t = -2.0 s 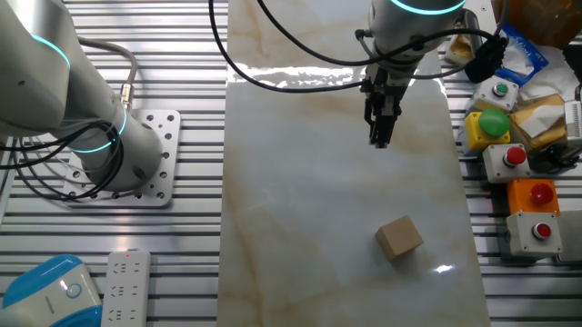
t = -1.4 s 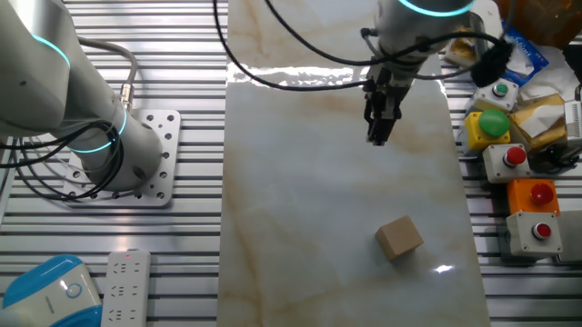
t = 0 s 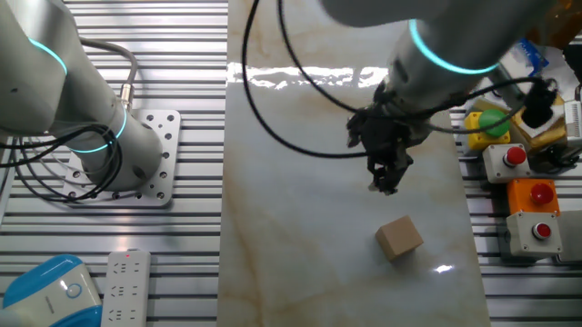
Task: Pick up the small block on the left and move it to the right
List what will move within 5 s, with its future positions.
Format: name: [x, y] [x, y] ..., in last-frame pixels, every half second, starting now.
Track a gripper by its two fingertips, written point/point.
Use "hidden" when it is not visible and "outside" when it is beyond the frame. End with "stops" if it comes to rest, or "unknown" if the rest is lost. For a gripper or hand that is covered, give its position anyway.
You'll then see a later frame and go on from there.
small wooden block: [399, 238] [399, 238] [399, 238] [399, 238] [399, 238] [399, 238] [398, 237] [396, 234] [393, 231] stops
gripper: [354, 147]/[374, 186] [359, 184]/[382, 222] [366, 201]/[387, 240] [369, 212]/[390, 250] [382, 220]/[403, 258] [382, 217]/[403, 256] [372, 215]/[390, 252] [379, 217]/[399, 255] [386, 212]/[404, 251] [383, 207]/[401, 245] [385, 213]/[399, 241]

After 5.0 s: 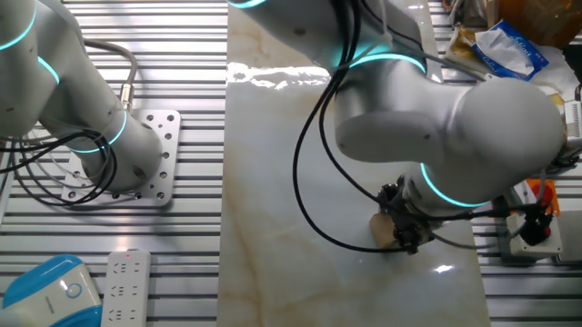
small wooden block: [392, 228] [397, 223] [405, 199] [394, 161] [387, 123] [379, 85] [372, 67] [368, 71] [367, 76] stops
gripper: [385, 213]/[399, 241] [393, 205]/[406, 234] [402, 183]/[412, 213] [394, 147]/[401, 175] [386, 102]/[390, 128] [379, 63]/[381, 88] [372, 49]/[372, 72] [369, 58]/[370, 80] [367, 63]/[368, 85] stops

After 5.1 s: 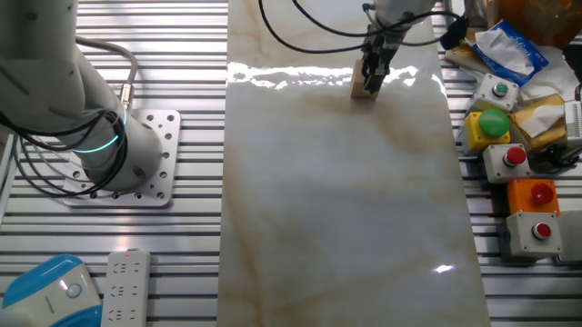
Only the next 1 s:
gripper: [366, 64]/[366, 87] [369, 48]/[371, 86] [375, 42]/[380, 84]

